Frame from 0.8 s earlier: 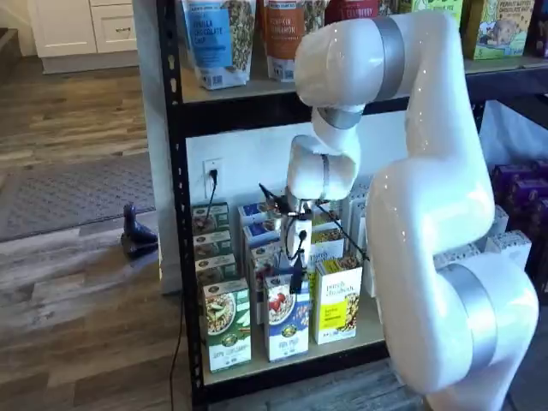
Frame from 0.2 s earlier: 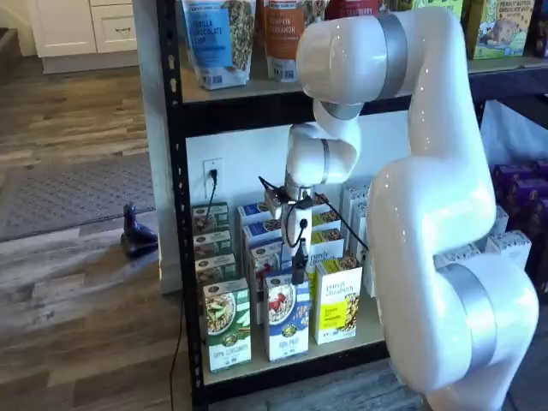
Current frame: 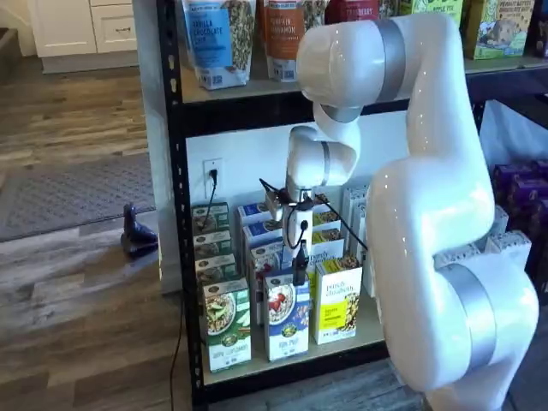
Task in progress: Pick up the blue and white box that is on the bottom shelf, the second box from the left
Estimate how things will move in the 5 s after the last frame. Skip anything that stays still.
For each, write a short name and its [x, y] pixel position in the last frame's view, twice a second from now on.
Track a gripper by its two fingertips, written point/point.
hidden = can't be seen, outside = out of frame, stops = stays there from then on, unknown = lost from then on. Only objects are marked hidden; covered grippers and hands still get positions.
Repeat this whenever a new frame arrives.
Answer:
robot gripper: [299, 285]/[290, 265] [299, 285]/[290, 265] [296, 289]/[287, 268] [294, 293]/[286, 272] [293, 298]/[285, 278] [294, 304]/[287, 285] [295, 307]/[288, 291] [295, 309]/[290, 297] [295, 310]/[290, 299] stops

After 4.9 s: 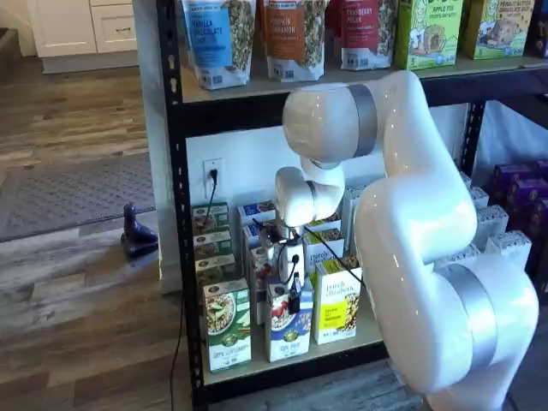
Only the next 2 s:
blue and white oatmeal box: [289, 319] [291, 323] [293, 327] [295, 330] [298, 333]

